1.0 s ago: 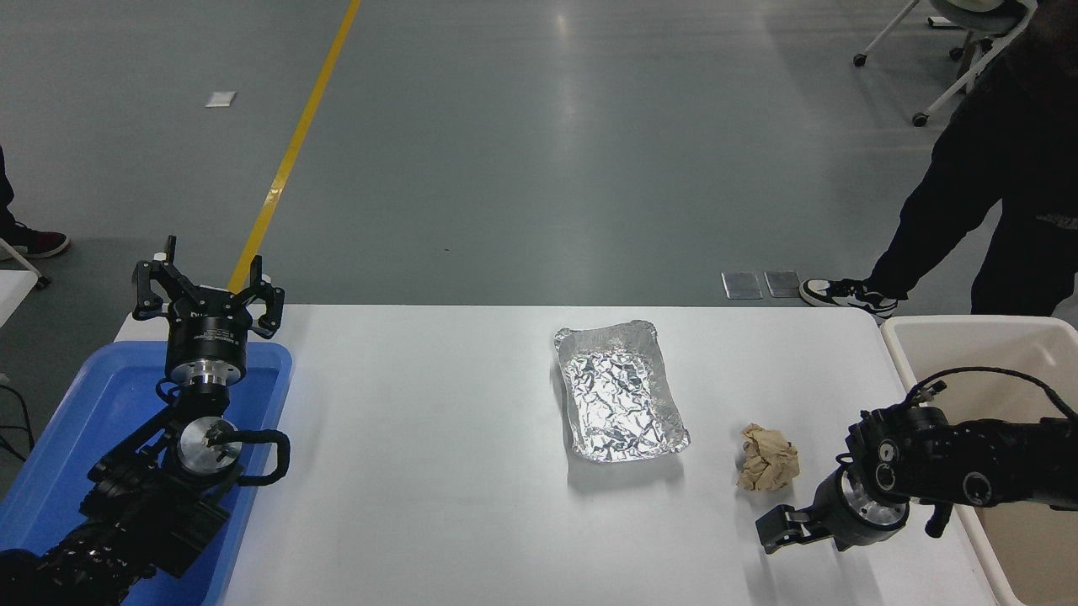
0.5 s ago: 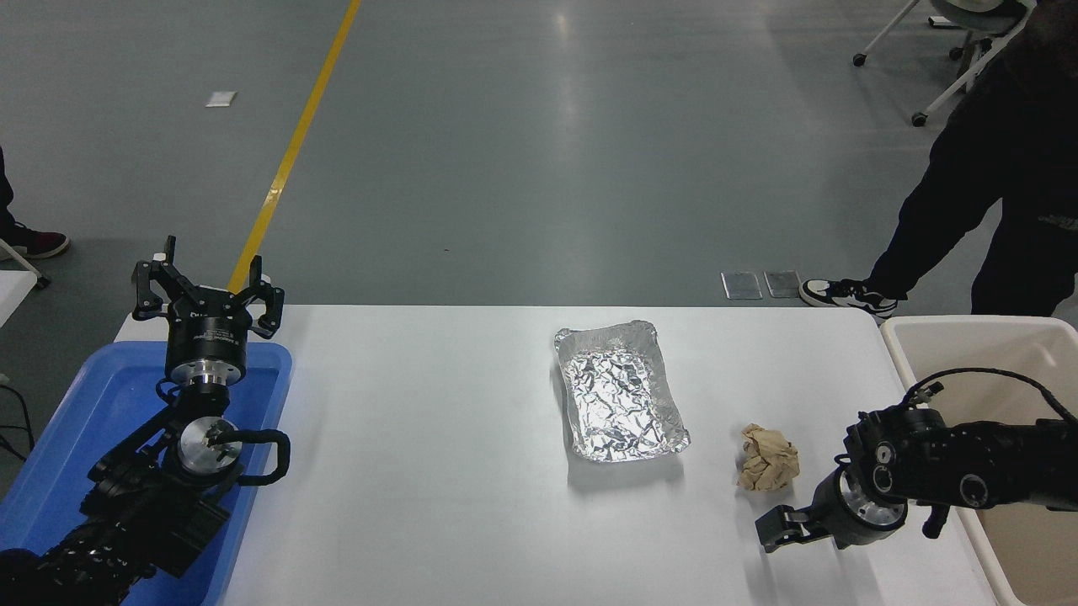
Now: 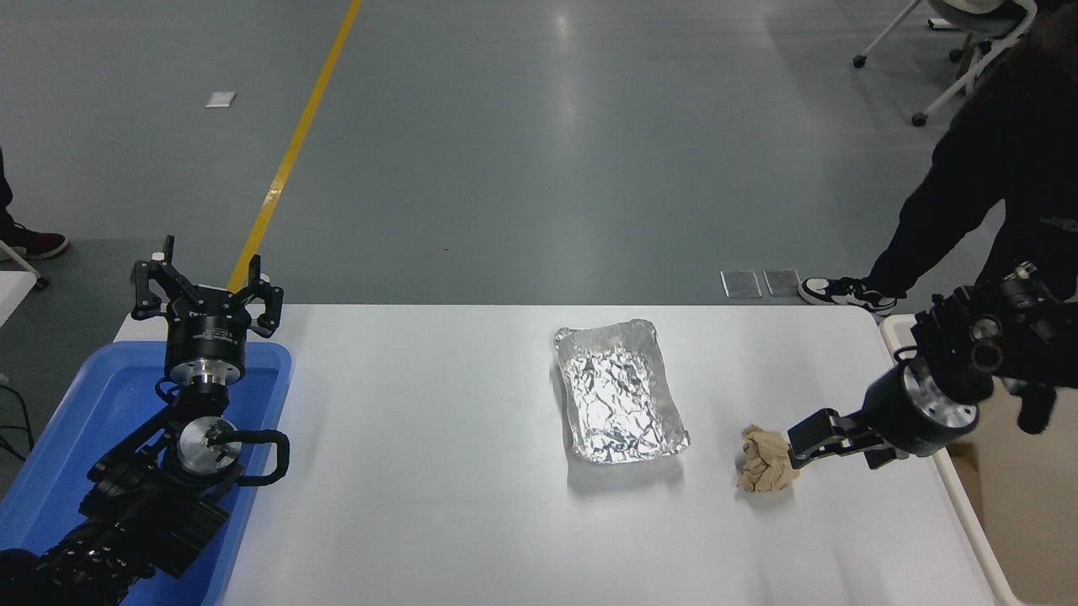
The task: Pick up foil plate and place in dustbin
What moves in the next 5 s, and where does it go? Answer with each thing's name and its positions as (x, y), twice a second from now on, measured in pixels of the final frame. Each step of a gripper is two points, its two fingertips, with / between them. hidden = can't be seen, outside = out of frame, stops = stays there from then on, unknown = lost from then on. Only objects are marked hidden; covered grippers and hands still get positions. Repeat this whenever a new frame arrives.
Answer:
silver foil tray: (620, 392) (620, 392) (620, 392) (620, 392) (620, 392) (620, 392) (620, 392) (619, 392) (618, 387) (637, 354) (735, 283)
robot's right gripper: (792, 480)/(862, 480) (821, 339)/(904, 336) (787, 302)/(881, 279) (740, 309)/(827, 298) (743, 375)/(817, 364) (689, 386)/(754, 379) (652, 387)/(701, 388) (658, 387)/(688, 389) (673, 396)/(673, 396) (672, 371)/(672, 371) (802, 280)/(802, 280)

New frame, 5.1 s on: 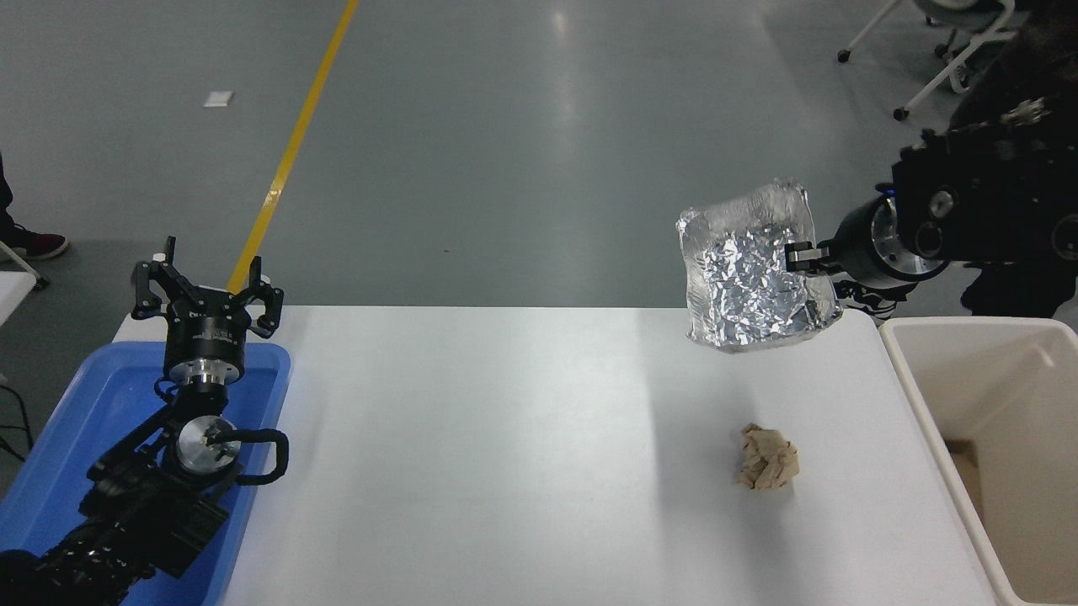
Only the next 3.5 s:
silver foil tray: (755, 269) (811, 201) (1033, 220) (1063, 339) (1044, 423) hidden hidden hidden
robot's right gripper: (821, 258)/(821, 258) (872, 193)/(872, 193) outside outside outside (1049, 452)/outside (939, 345)/(1014, 374) (755, 330)/(832, 341)

